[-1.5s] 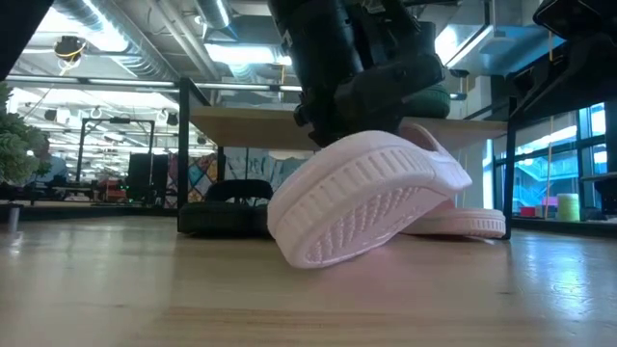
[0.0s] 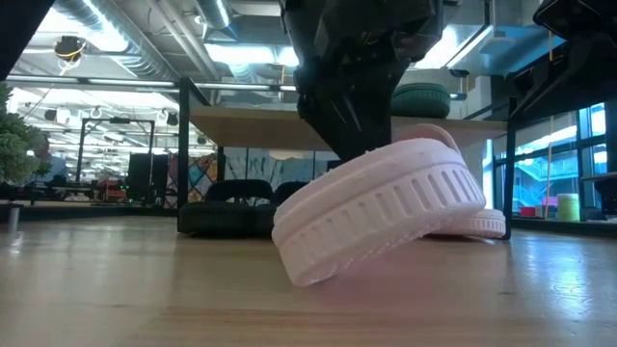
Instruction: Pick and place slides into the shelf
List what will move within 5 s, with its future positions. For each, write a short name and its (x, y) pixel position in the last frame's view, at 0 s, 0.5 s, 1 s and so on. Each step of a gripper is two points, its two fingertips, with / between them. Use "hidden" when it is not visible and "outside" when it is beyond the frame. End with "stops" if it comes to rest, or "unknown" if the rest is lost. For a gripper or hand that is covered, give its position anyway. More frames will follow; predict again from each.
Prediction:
pink slide: (378, 205) (395, 215) (412, 224) (425, 231) (425, 231) (425, 231) (429, 232) (451, 234) (465, 235) stops
robot's left gripper: (369, 182)/(383, 182) (368, 184)/(390, 181) (365, 166)/(392, 160) (362, 91)/(363, 39) outside outside outside outside outside outside outside
robot's right gripper: (526, 112)/(515, 116) (526, 112)/(515, 116) (526, 112)/(515, 116) (577, 119)/(558, 126) (592, 150)/(572, 154) (586, 184)/(569, 185) (526, 238)/(516, 235) (480, 246)/(474, 243) (462, 239)/(457, 237) (500, 211)/(491, 213) (592, 50)/(555, 67)

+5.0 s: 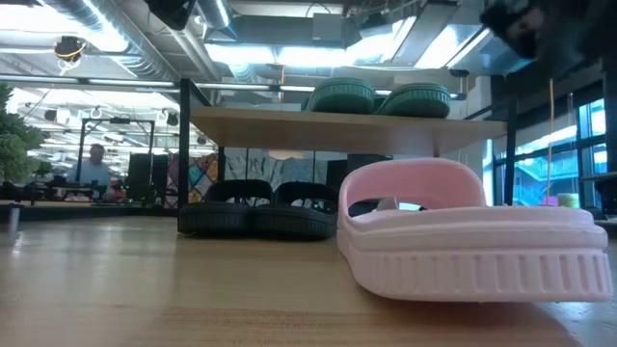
pink slide: (466, 235) (444, 230) (423, 225) (400, 219) (391, 215) (397, 214) stops
robot's left gripper: outside outside (209, 8)/outside (208, 11)/outside (207, 15)/outside (203, 26)/outside (203, 22)/outside outside outside outside (382, 24)/outside
robot's right gripper: (592, 50)/(555, 67) outside/(579, 104) (564, 315)/(503, 285) (417, 269)/(403, 254) (391, 250)/(385, 239) (425, 247)/(417, 236) (460, 182)/(448, 174) outside outside outside (422, 23)/(427, 26)

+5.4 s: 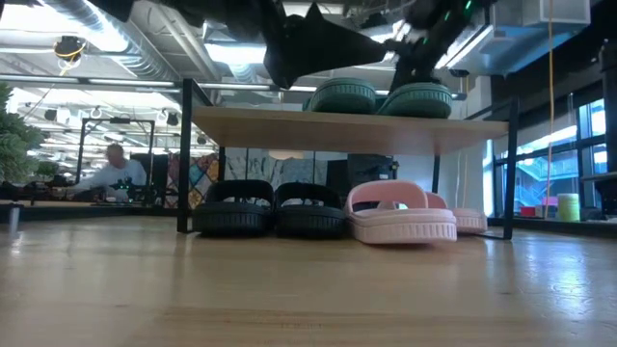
robot's left gripper: (386, 48)/outside (384, 51)/outside (372, 78)/(375, 21) (367, 73)/(365, 10) (367, 74)/(365, 11) (367, 74)/(365, 11) (365, 79)/(362, 18) (365, 78)/(362, 18) (362, 87)/(360, 25) (384, 178)/(396, 151) (404, 217)/(443, 224)
robot's right gripper: (389, 91)/(393, 95) (374, 147)/(379, 152) (377, 167)/(383, 171) (384, 200)/(390, 203) (397, 212)/(403, 214) (383, 212)/(389, 214) (383, 215)/(389, 217) (387, 223)/(393, 224) stops

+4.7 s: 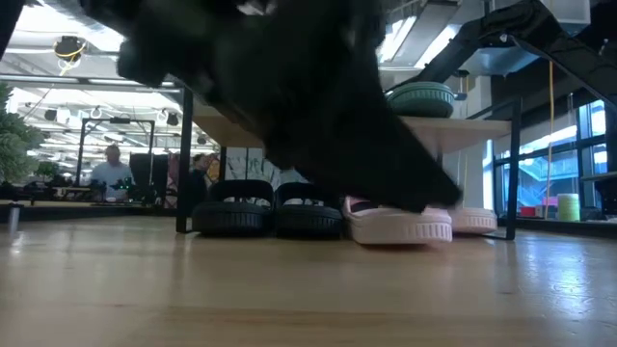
pink slide: (397, 214) (397, 214) (397, 214) (395, 213) (388, 212) (382, 212) (381, 211) hidden (381, 211) stops
black slide: (234, 210) (234, 210) (234, 210) (237, 210) (244, 210) stops
robot's left gripper: (426, 204)/(459, 197) (413, 219)/(454, 218) (422, 239)/(465, 240) (418, 236)/(462, 238) (409, 231)/(449, 231) (404, 228)/(442, 229) (416, 238)/(455, 234) (388, 246)/(428, 244) (335, 71)/(361, 14) (280, 61)/(287, 4) (265, 36)/outside
robot's right gripper: (388, 223)/(394, 225) (388, 223)/(394, 225) (365, 214)/(370, 216) (375, 216)/(380, 217) (378, 216)/(383, 217) (384, 217)/(390, 218) (377, 211)/(382, 212) (344, 149)/(349, 151) (357, 63)/(361, 67) outside outside

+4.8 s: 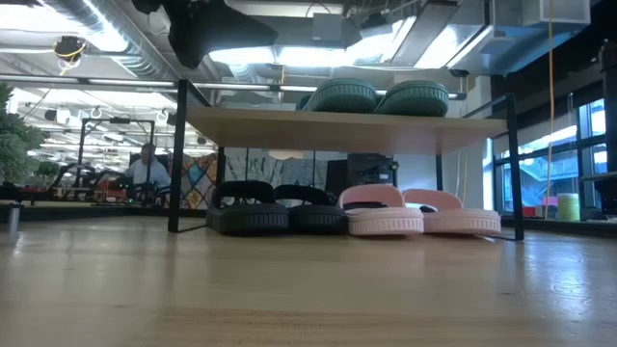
robot's left gripper: (278, 34)/outside (261, 56)/outside (279, 182)/(298, 161) (272, 203)/(296, 199) (255, 212)/(282, 215) (262, 216)/(288, 215) (329, 145)/(349, 120) (335, 28)/outside (269, 8)/outside (262, 12)/outside (262, 10)/outside
robot's right gripper: outside outside (591, 63)/(567, 77) (591, 60)/(566, 74) (591, 61)/(566, 74) (591, 62)/(567, 74) (573, 62)/(551, 73) (533, 53)/(516, 64) (428, 152)/(423, 154) (392, 219)/(394, 220) (379, 215)/(383, 215)

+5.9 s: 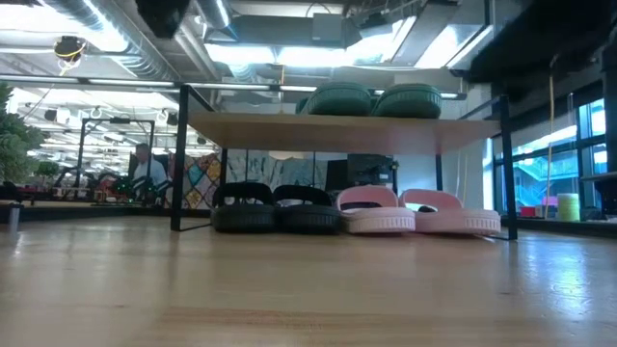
robot's left gripper: outside outside (182, 39)/outside (168, 46)/(141, 10) (165, 51)/(140, 17) (165, 63)/(140, 32) (170, 87)/(152, 63) (171, 88)/(158, 66) stops
robot's right gripper: (469, 67)/(462, 78) (448, 18)/(445, 25) (462, 54)/(460, 59) (497, 71)/(494, 76) (495, 74)/(492, 80) (489, 87)/(485, 93) stops

